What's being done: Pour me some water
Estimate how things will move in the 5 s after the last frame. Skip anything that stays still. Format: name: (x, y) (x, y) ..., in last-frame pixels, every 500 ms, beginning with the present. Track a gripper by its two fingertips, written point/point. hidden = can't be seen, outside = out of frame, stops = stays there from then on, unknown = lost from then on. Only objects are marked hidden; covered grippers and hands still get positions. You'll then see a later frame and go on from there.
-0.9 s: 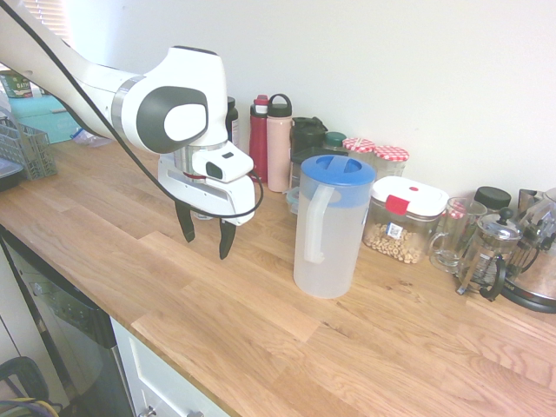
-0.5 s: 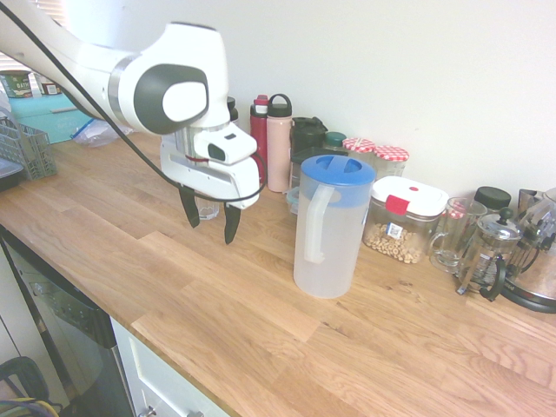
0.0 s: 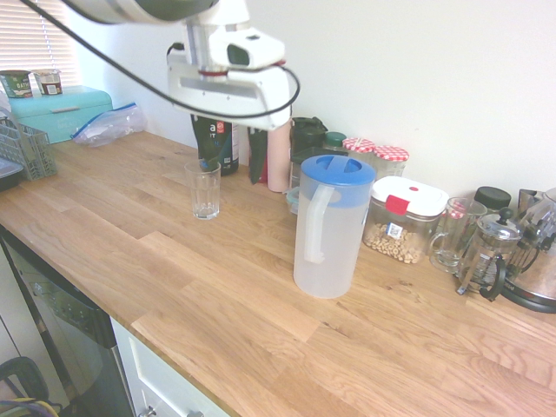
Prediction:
translucent pitcher with blue lid: (332, 226) (332, 226) (332, 226) (332, 225) (333, 225) (334, 224) (309, 196) (283, 166) (256, 136) (221, 144) (220, 155)
gripper: (260, 174)/(222, 163) (316, 180)/(270, 167) (344, 218)/(297, 205) (342, 230)/(297, 217) (336, 227)/(303, 217) (327, 224)/(311, 220) (322, 221)/(317, 219) (315, 163)/(310, 162) (257, 123)/(252, 124) (225, 125)/(220, 126) (223, 129)/(218, 130)

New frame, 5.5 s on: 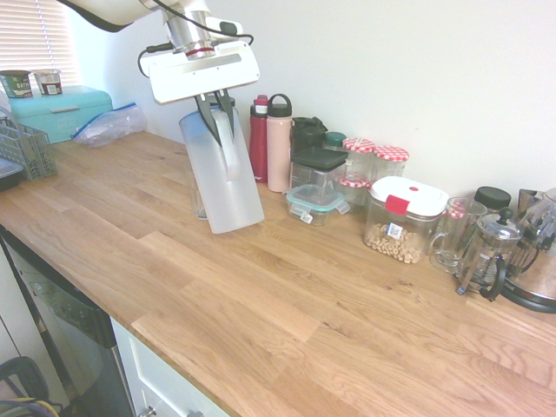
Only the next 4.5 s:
translucent pitcher with blue lid: (222, 167) (225, 183) (230, 187) (233, 187) (231, 182) (276, 174) (321, 165) (346, 211) (344, 233) (342, 233)
gripper: (228, 139)/(224, 140) (228, 148)/(224, 150) (233, 150)/(229, 152) (234, 151)/(231, 152) (234, 145)/(230, 147) (275, 129)/(270, 130) (324, 156)/(319, 156) (333, 203)/(328, 202) (328, 231)/(323, 230) (331, 239)/(320, 235)

